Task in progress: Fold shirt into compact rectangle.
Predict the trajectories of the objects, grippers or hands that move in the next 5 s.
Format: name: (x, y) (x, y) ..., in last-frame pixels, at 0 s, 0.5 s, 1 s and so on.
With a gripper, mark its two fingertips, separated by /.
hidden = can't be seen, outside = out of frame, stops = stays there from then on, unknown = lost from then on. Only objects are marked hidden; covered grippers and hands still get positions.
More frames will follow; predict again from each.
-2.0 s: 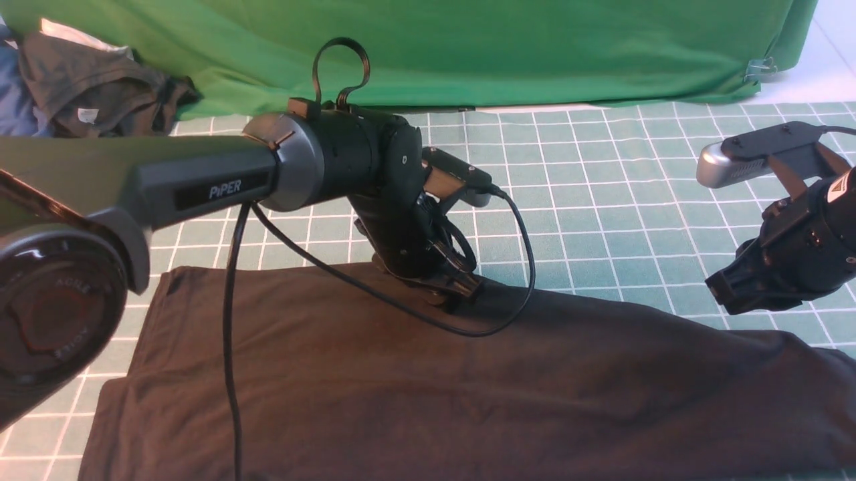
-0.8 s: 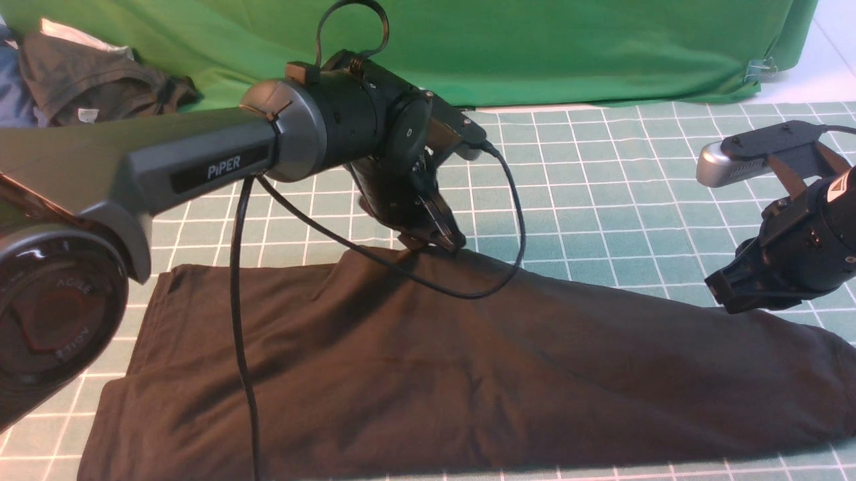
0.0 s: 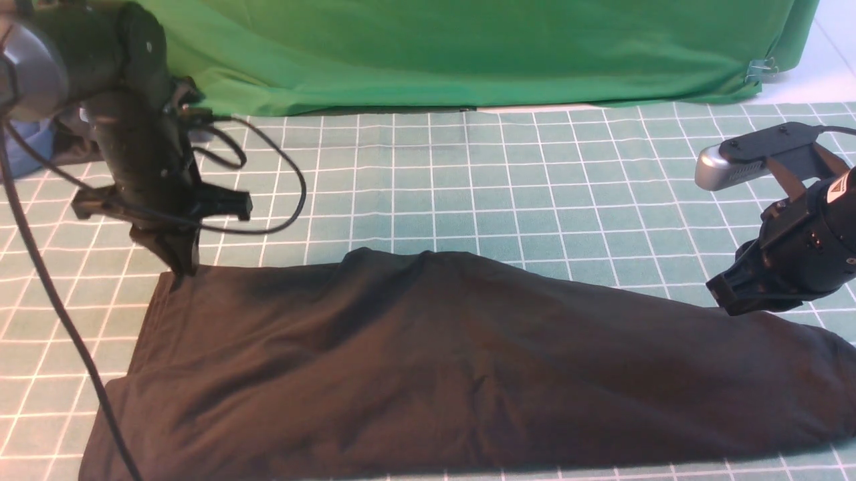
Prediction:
dark grey shirt: (436, 366) (436, 366) (436, 366) (432, 365) (428, 364) (432, 365) (435, 366) (434, 366) (483, 360) (523, 350) (463, 359)
robot's left gripper: (190, 267)/(191, 267) (179, 254)/(196, 255) (160, 288)/(199, 289) (177, 281)/(178, 282) (143, 253)/(145, 253) (114, 227)/(139, 228) (181, 358)/(181, 358) (190, 390)/(190, 390) (144, 351)/(145, 351) (74, 359)/(76, 359) (80, 363)/(81, 363)
robot's right gripper: (728, 303)/(730, 302) (728, 302)/(730, 301) (728, 301)/(730, 300) (726, 297)/(728, 296) (726, 297)/(728, 295) (837, 296)/(848, 293) (848, 372)/outside (791, 393)/(837, 398) outside outside (553, 245)/(556, 244)

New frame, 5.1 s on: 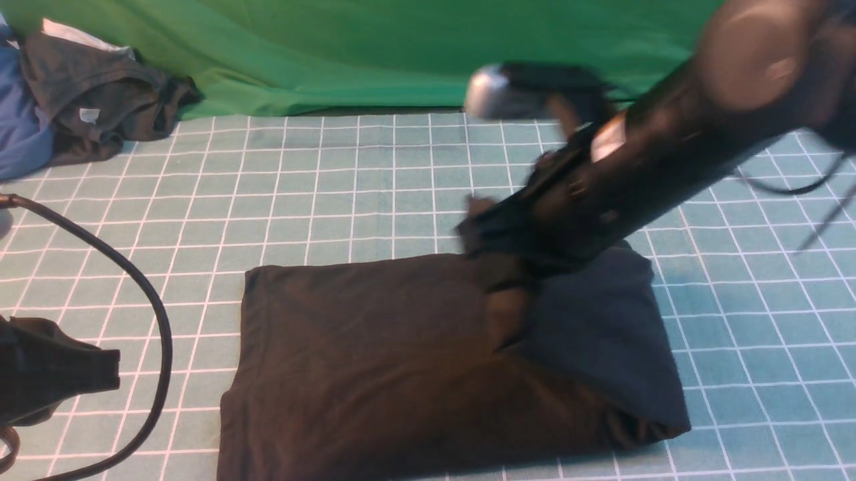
dark grey shirt: (447, 362) (416, 365) stops
robot's left gripper: (83, 364)/(84, 364) (84, 364)/(85, 364) (84, 363)/(85, 363) (154, 369)/(155, 369) (278, 388)/(279, 388) (269, 421)/(269, 421) (286, 358)/(287, 358) (304, 441)/(305, 441) (266, 372)/(267, 372) (227, 255)/(231, 255) (239, 276)/(282, 275)
robot's right gripper: (487, 275)/(490, 274) (309, 337)/(312, 335) (227, 381)/(273, 365) (461, 235)/(464, 233) (567, 343)/(569, 341) (582, 419)/(584, 417) (550, 345)/(552, 343) (533, 420)/(534, 419) (564, 374)/(566, 373) (625, 271)/(628, 270) (616, 255)/(620, 253)

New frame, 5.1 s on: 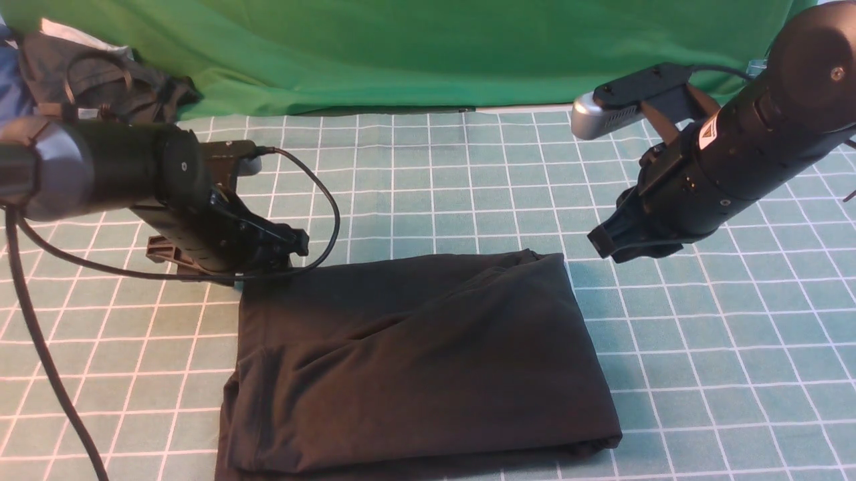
dark grey shirt: (416, 366) (416, 366) (416, 366) (417, 365) (433, 291) stops
robot's left gripper: (240, 276)/(285, 275) (253, 280)/(284, 278) (275, 271)/(278, 271) (278, 266)/(280, 266) (287, 191)/(290, 191) (272, 167)/(296, 167) (208, 73)/(212, 73) (81, 200)/(82, 200) (50, 320)/(52, 320) (8, 262)/(10, 262) (5, 264)/(7, 264)
robot's right gripper: (615, 251)/(619, 249) (584, 226)/(609, 221) (531, 272)/(576, 268) (531, 273)/(537, 272) (564, 198)/(567, 198) (559, 190)/(586, 188) outside outside outside outside outside

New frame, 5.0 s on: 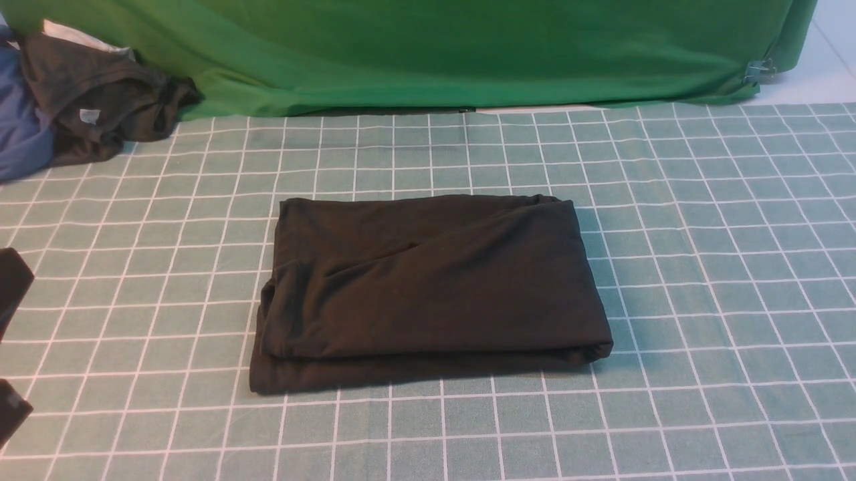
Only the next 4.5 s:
robot's left gripper: (5, 264)/(7, 264) outside (51, 405)/(53, 406) stops

